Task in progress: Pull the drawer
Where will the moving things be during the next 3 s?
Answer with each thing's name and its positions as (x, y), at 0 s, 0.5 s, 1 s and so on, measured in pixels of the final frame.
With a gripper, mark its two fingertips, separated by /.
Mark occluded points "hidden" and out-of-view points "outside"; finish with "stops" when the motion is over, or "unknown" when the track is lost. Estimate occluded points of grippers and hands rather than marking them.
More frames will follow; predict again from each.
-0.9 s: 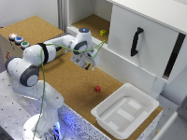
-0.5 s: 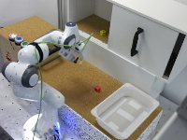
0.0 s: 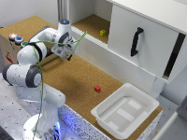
gripper: (71, 55)/(63, 51) (66, 54)/(58, 48) (62, 56)/(55, 49) (60, 56)/(54, 48) (61, 57)/(55, 49) (60, 56)/(54, 48) (58, 57)/(52, 49)

